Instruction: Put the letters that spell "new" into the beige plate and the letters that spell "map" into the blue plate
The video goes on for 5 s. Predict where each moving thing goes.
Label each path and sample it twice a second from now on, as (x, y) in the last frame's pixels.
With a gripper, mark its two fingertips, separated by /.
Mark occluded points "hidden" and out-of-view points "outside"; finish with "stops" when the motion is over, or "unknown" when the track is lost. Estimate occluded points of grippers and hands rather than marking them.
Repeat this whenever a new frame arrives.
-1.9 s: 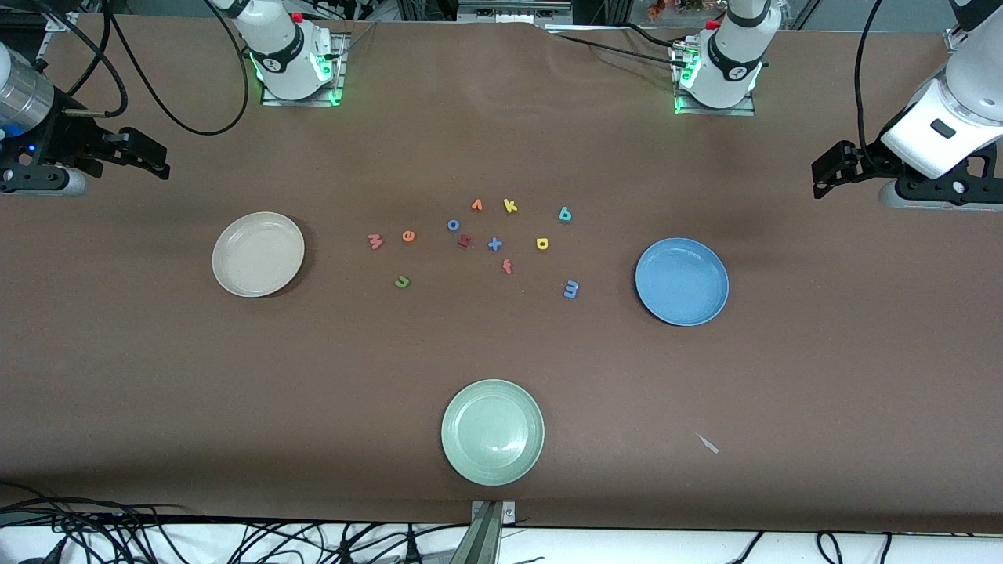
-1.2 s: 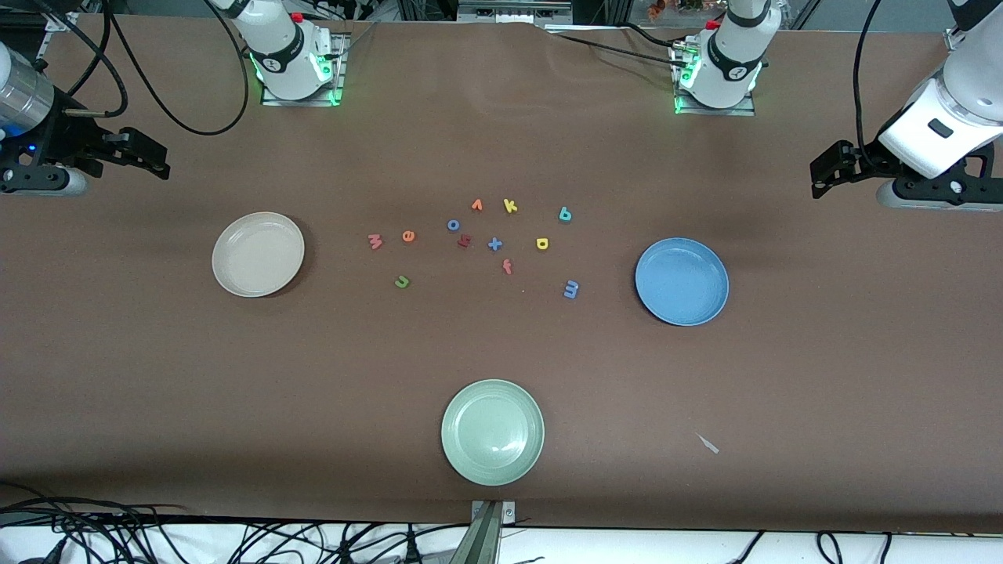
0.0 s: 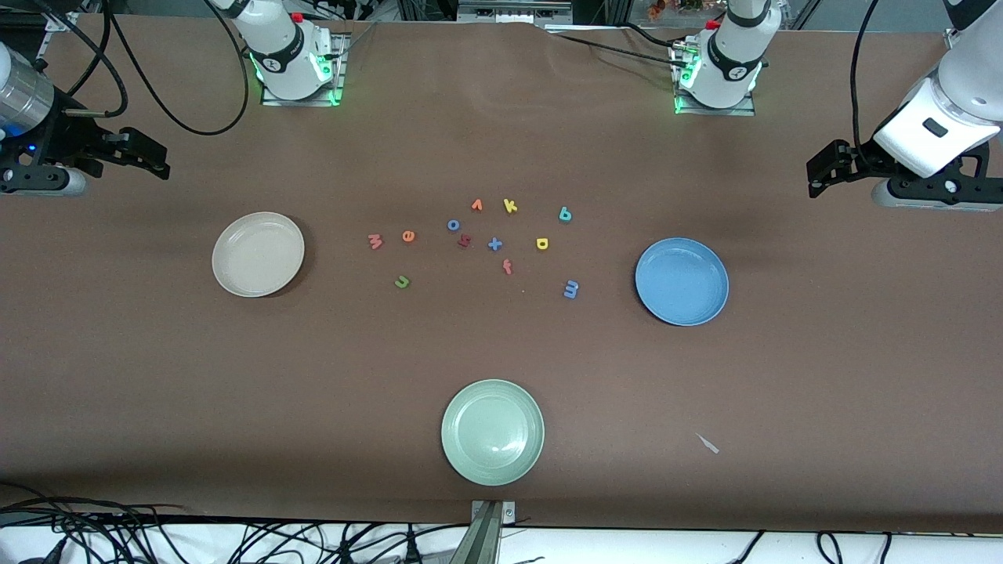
robot's left gripper: (812, 192)/(875, 195) (812, 192)/(875, 195) (812, 192)/(875, 195) (812, 192)/(875, 195) (812, 192)/(875, 195) (812, 192)/(875, 195) (812, 192)/(876, 195) (813, 192)/(877, 195) (813, 192)/(877, 195) (810, 193)/(874, 196) (768, 210)/(830, 219)

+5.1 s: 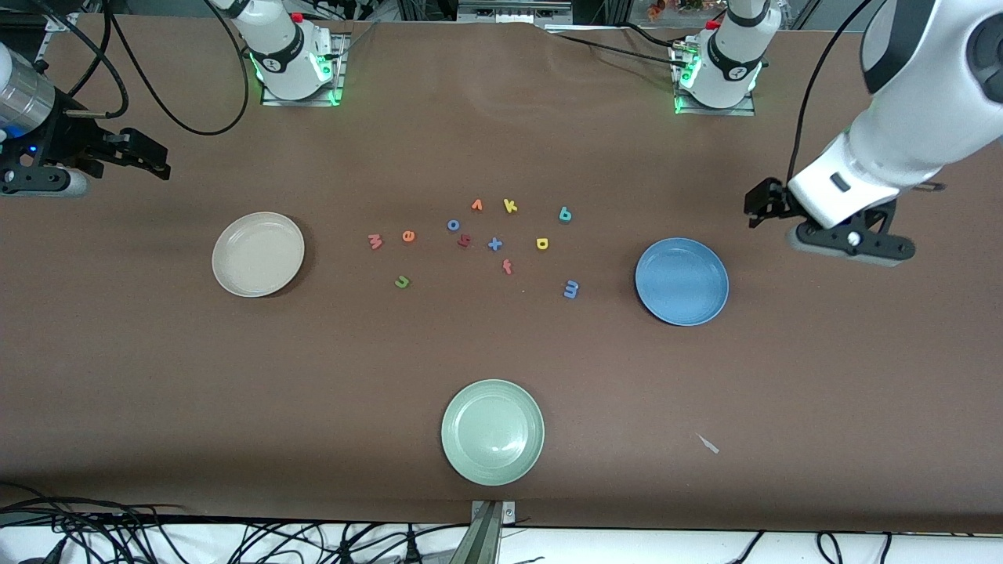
robot's left gripper: (756, 220)/(816, 230) (678, 283)/(728, 298) (585, 303)/(626, 320) (557, 290)/(596, 305) (555, 282)/(590, 296) (559, 285)/(581, 293) (571, 292)/(583, 296) (642, 300)/(654, 304) (664, 290)/(676, 294) (651, 288)/(687, 299) (588, 264)/(632, 274)
robot's right gripper: (105, 172)/(166, 174) (122, 187)/(181, 188) (216, 232)/(268, 224) (286, 260)/(332, 249) (325, 254)/(365, 242) (349, 251)/(386, 238) (354, 249)/(386, 236) (360, 248)/(383, 238) (364, 247)/(378, 241) (363, 247)/(374, 242) (306, 259)/(319, 255)

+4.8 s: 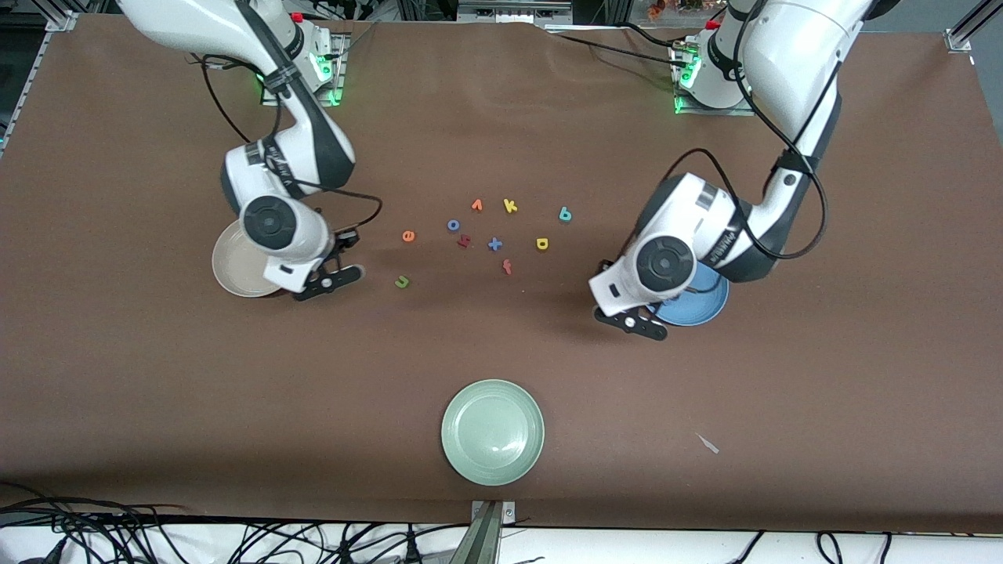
robot's left gripper: (613, 277)/(656, 290) (543, 244)/(586, 249) (531, 249)/(572, 254) (526, 246)/(566, 251) (526, 242)/(565, 246) (528, 238)/(563, 241) (533, 239)/(548, 240) (536, 243)/(548, 244) (582, 257)/(595, 258) (651, 278)/(663, 279) (687, 276)/(699, 278)
robot's right gripper: (329, 253)/(340, 249) (280, 263)/(292, 260) (262, 264)/(281, 260) (278, 274)/(320, 260) (332, 284)/(371, 264) (365, 298)/(400, 274) (378, 297)/(408, 270) (380, 296)/(405, 272) (385, 293)/(407, 272) (391, 290)/(406, 274) (394, 288)/(403, 278)

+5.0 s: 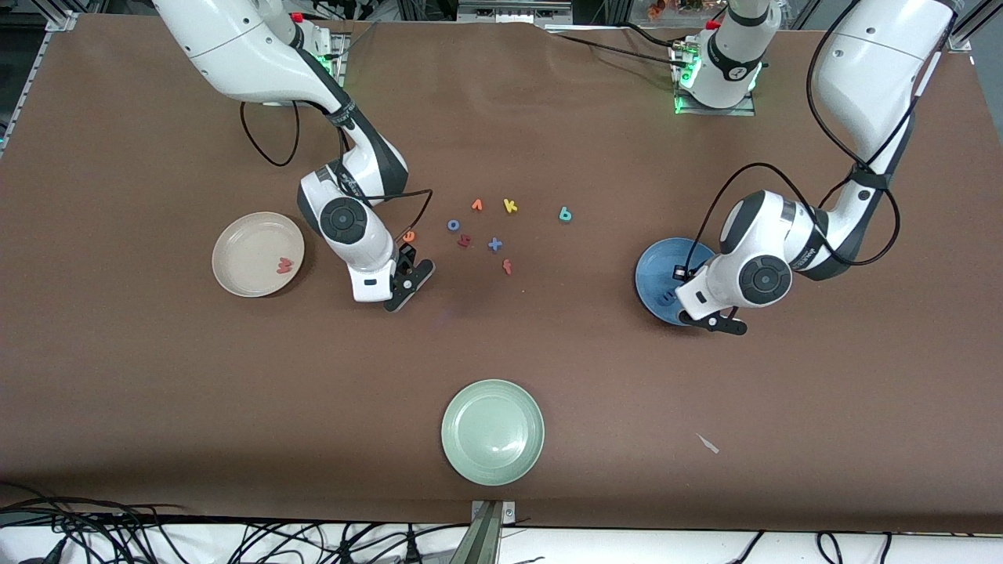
robot's left gripper: (687, 277)/(699, 279) (675, 273)/(702, 279) (669, 273)/(709, 282) (659, 269)/(700, 279) (654, 265)/(694, 275) (655, 261)/(696, 270) (603, 246)/(645, 248) (566, 226)/(605, 219) (542, 214)/(578, 203) stops
robot's right gripper: (393, 288)/(403, 278) (391, 288)/(399, 280) (325, 279)/(335, 271) (270, 258)/(280, 251) (250, 259)/(275, 246) (269, 250)/(309, 239) (345, 227)/(385, 229) (384, 222)/(422, 225) (384, 226)/(420, 228) (389, 230)/(421, 232) (393, 232)/(420, 234)

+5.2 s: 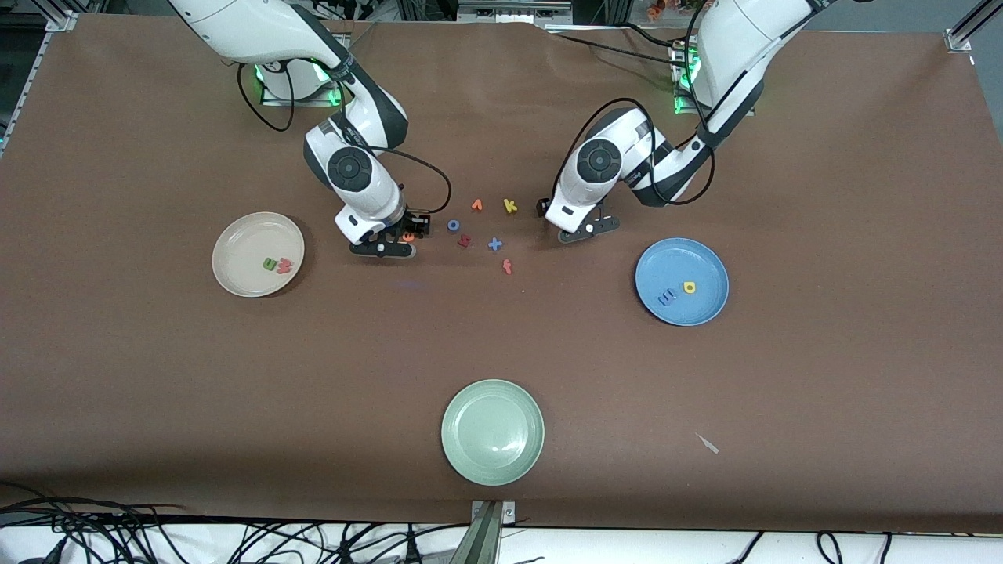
orange letter e: (409, 237) (409, 237) (409, 237) (406, 240) hidden hidden hidden (274, 244) stops
robot's left gripper: (547, 213)/(579, 204) (549, 214)/(579, 206) (553, 217)/(581, 210) (554, 216)/(578, 210) (552, 217)/(572, 212) (556, 217)/(567, 214) (568, 226)/(580, 223) (610, 249)/(624, 247) (664, 264)/(678, 265) (659, 257)/(672, 258) (649, 256)/(683, 260)
robot's right gripper: (395, 233)/(420, 234) (395, 236)/(418, 237) (399, 237)/(415, 238) (400, 240)/(412, 240) (333, 246)/(346, 245) (270, 253)/(283, 250) (250, 250)/(285, 245) (236, 241)/(283, 235) (203, 223)/(256, 216) (164, 185)/(224, 178) (122, 165)/(186, 161)

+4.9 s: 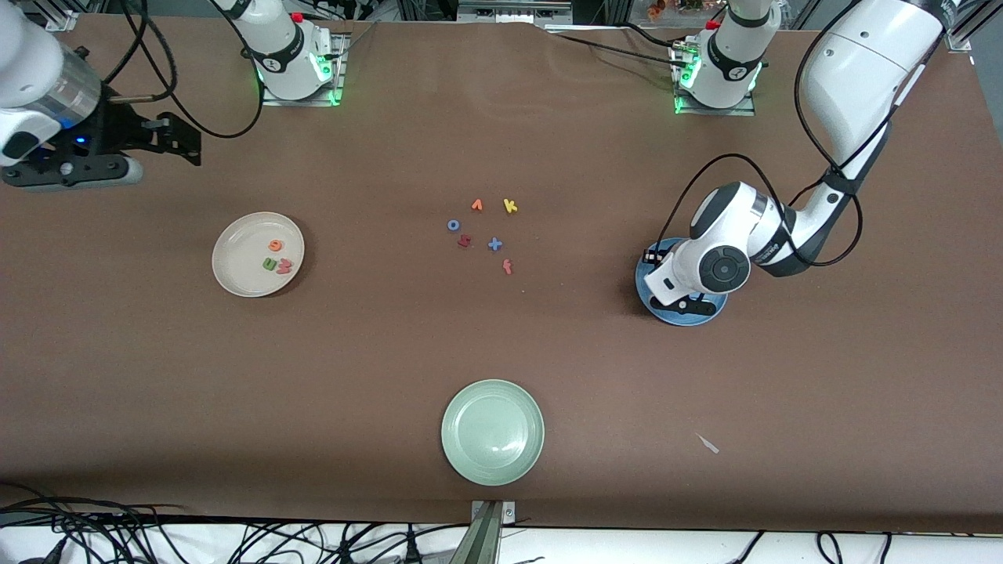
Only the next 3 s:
robot's left gripper: (652, 256)/(680, 259) (672, 279)/(719, 286) (732, 277)/(787, 288) (793, 262)/(855, 265) (822, 236)/(885, 234) (813, 212)/(877, 215) (815, 201)/(878, 204)
robot's right gripper: (132, 165)/(195, 160) (109, 166)/(173, 164) (97, 162)/(162, 161) (95, 163)/(160, 161) (102, 162)/(165, 161) stops

